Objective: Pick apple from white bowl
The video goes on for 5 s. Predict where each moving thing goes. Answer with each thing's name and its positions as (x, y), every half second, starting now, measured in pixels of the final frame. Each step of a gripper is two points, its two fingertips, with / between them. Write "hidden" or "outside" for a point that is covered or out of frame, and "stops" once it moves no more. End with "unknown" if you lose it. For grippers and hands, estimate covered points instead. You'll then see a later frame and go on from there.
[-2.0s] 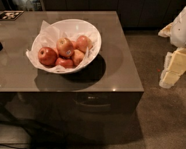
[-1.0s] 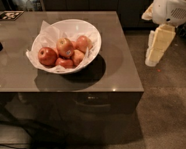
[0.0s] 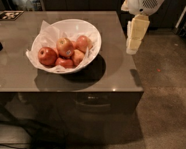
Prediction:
robot gripper: (131, 52)/(122, 9) (117, 45)/(110, 4) (102, 40)/(95, 0) (97, 38)/(89, 0) (90, 39)/(81, 1) (84, 41)/(72, 3) (77, 43)/(64, 5) (70, 51)/(57, 17) (65, 60)/(55, 30) (67, 60)/(57, 31) (67, 60)/(58, 31)

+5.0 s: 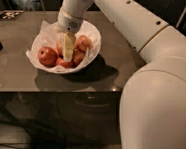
red-yellow apple with sticker: (65, 47) (65, 47) (65, 47) (65, 47) (66, 48) (66, 49) (66, 49) (72, 45) (80, 36) (83, 32) (83, 26)
robot gripper: (67, 60)/(58, 31) (68, 61)/(58, 31) (68, 62)/(58, 33) (67, 62)/(59, 36) (65, 61)/(60, 40) (64, 59)/(60, 42) (63, 58)/(60, 42) (69, 54)/(66, 38) (76, 46)/(74, 30) (79, 40)/(77, 25) (80, 34)/(77, 20)

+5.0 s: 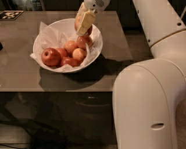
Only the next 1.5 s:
red-yellow apple with sticker: (83, 26) (81, 19) (76, 11) (74, 3)
robot gripper: (80, 34)/(77, 20) (76, 26)/(74, 13) (72, 19)/(69, 5) (67, 8)/(66, 1)

